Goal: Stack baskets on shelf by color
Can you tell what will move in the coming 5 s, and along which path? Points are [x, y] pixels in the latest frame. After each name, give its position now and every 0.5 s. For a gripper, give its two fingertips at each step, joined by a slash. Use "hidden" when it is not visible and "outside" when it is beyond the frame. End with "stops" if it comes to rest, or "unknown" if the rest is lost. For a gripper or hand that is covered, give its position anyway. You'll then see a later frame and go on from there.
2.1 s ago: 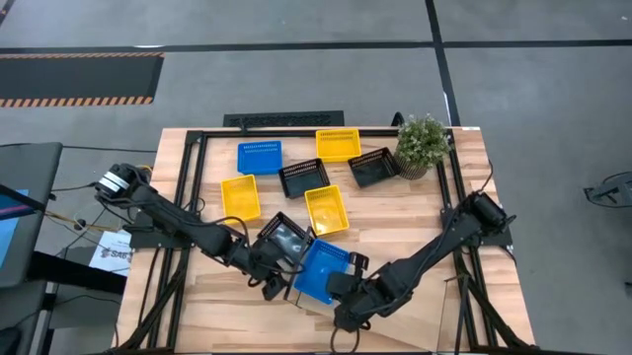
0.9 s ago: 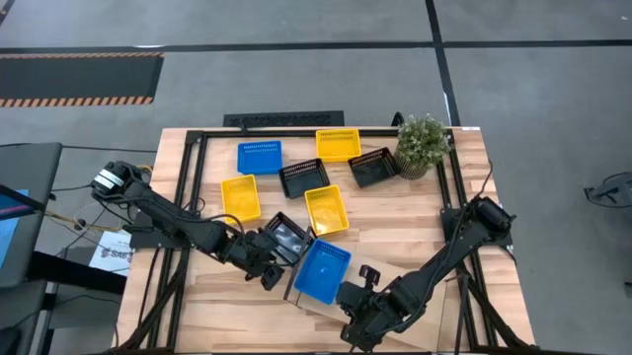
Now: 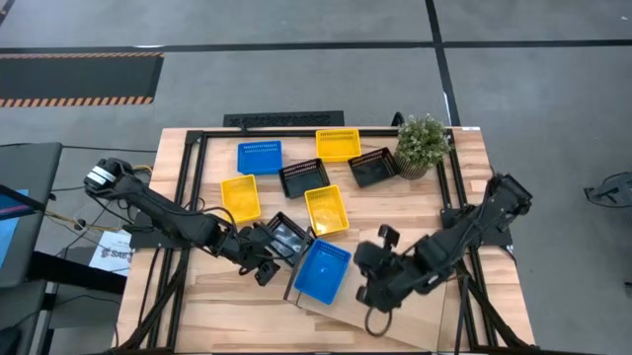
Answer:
robot's left gripper: [272, 256]/[279, 267] [266, 240]/[275, 250] [280, 236]/[289, 248] [287, 246]/[295, 258] [293, 252]/[300, 265] [291, 262]/[297, 275] [291, 262]/[297, 275] [293, 264]/[299, 278] [277, 246]/[283, 260] [260, 219]/[265, 231] [253, 180]/[262, 189]
robot's right gripper: [354, 261]/[355, 259] [346, 245]/[347, 242] [347, 242]/[348, 239] [348, 246]/[350, 243] [349, 249]/[350, 246] [349, 249]/[350, 246] [347, 245]/[349, 242] [341, 244]/[343, 240] [337, 224]/[339, 220] [337, 192]/[345, 183] [335, 184]/[342, 174]

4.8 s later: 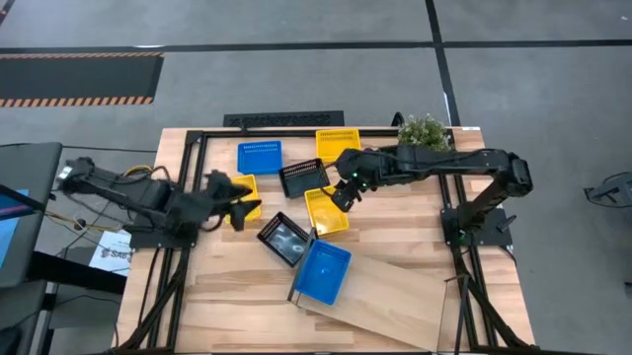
blue plastic basket: [260, 158] [260, 158] [260, 158] [260, 158] [277, 156] [286, 154] stops
robot's left gripper: [253, 191]/[261, 200] [251, 167]/[260, 175] [252, 162]/[261, 170] [231, 145]/[244, 147] [251, 159]/[262, 159] [268, 161]/[278, 162] stops
robot's right gripper: [334, 187]/[341, 177] [334, 184]/[340, 173] [323, 168]/[330, 158] [298, 163]/[305, 156] [303, 144]/[310, 139] [312, 139]/[321, 135] [301, 149]/[310, 143] [304, 154]/[313, 148] [308, 154]/[313, 151] stops

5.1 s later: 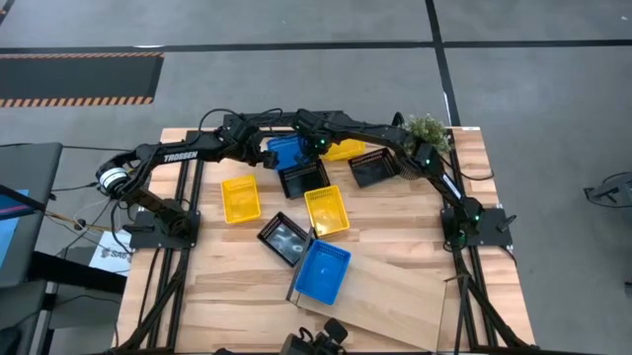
blue plastic basket: [290, 153] [297, 137] [304, 122] [329, 134] [337, 197] [328, 255] [323, 268] [323, 270] stops
yellow plastic basket: [326, 210] [331, 214] [336, 218] stops
robot's left gripper: [269, 160]/[278, 162] [269, 160]/[278, 162] [268, 151]/[277, 153] [262, 141]/[270, 144] [265, 154]/[272, 157] [266, 158]/[274, 161] stops
robot's right gripper: [310, 156]/[315, 152] [314, 150]/[314, 150] [315, 125]/[315, 125] [360, 114]/[360, 114] [371, 194]/[371, 193] [345, 241]/[345, 240] [341, 247]/[341, 246] [341, 254]/[342, 252] [341, 257]/[344, 250] [364, 205]/[372, 198] [353, 183]/[362, 176]

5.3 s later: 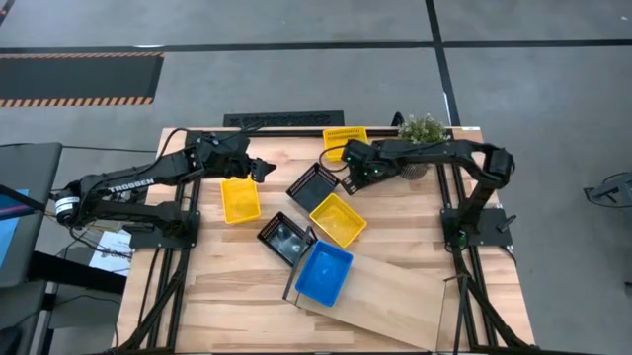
black plastic basket: [373, 168] [372, 168] [373, 157] [382, 229] [377, 259] [372, 273] [370, 285] [368, 290] stops
yellow plastic basket: [346, 143] [346, 143] [330, 146] stops
robot's right gripper: [354, 183]/[364, 176] [355, 189]/[360, 185] [356, 175]/[357, 175] [377, 252]/[377, 252] [381, 296]/[382, 296] [369, 313]/[370, 312] [371, 318]/[371, 316] [366, 325]/[369, 317] [363, 335]/[365, 319] [354, 278]/[360, 263] [337, 215]/[345, 203]

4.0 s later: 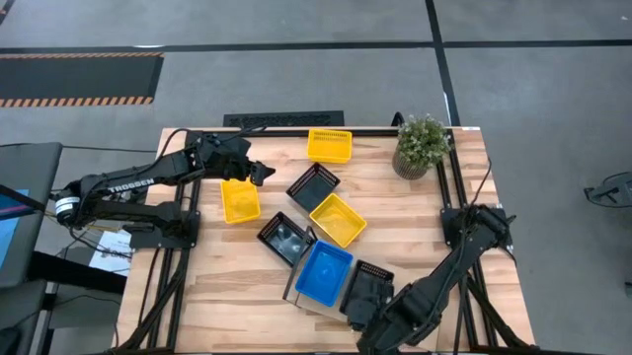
yellow plastic basket: [338, 220] [338, 220] [338, 220] [338, 220] [339, 217] [340, 213] [345, 209] [375, 222] [409, 270] [420, 297] [418, 302]
robot's right gripper: [363, 335]/[365, 319] [354, 278]/[360, 263] [337, 215]/[345, 203] [362, 215]/[365, 201] [365, 233]/[362, 221] [362, 234]/[359, 225] [361, 230]/[361, 229] [382, 223]/[382, 223] [424, 284]/[424, 283] [434, 322]/[434, 322] [423, 334]/[423, 333]

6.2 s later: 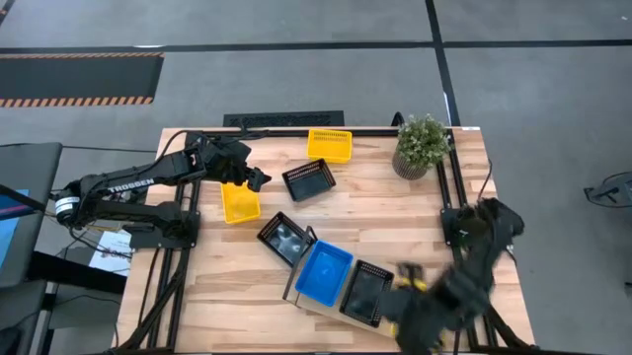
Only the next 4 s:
yellow plastic basket: [330, 146] [330, 146] [330, 146] [330, 146] [330, 146] [328, 145] [319, 140] [293, 134] [292, 137]
robot's left gripper: [261, 174]/[270, 178] [261, 173]/[270, 177] [258, 172]/[268, 175] [258, 172]/[268, 175] [258, 172]/[268, 175] [258, 171]/[267, 176] [257, 172]/[267, 177] [253, 165]/[264, 170] [262, 136]/[269, 137]
robot's right gripper: [393, 317]/[393, 301] [346, 190]/[348, 176] [335, 163]/[337, 152] [336, 162]/[341, 154] [339, 153]/[348, 150] [344, 154]/[353, 153] [340, 164]/[348, 163] [336, 165]/[342, 164] [329, 173]/[335, 171]

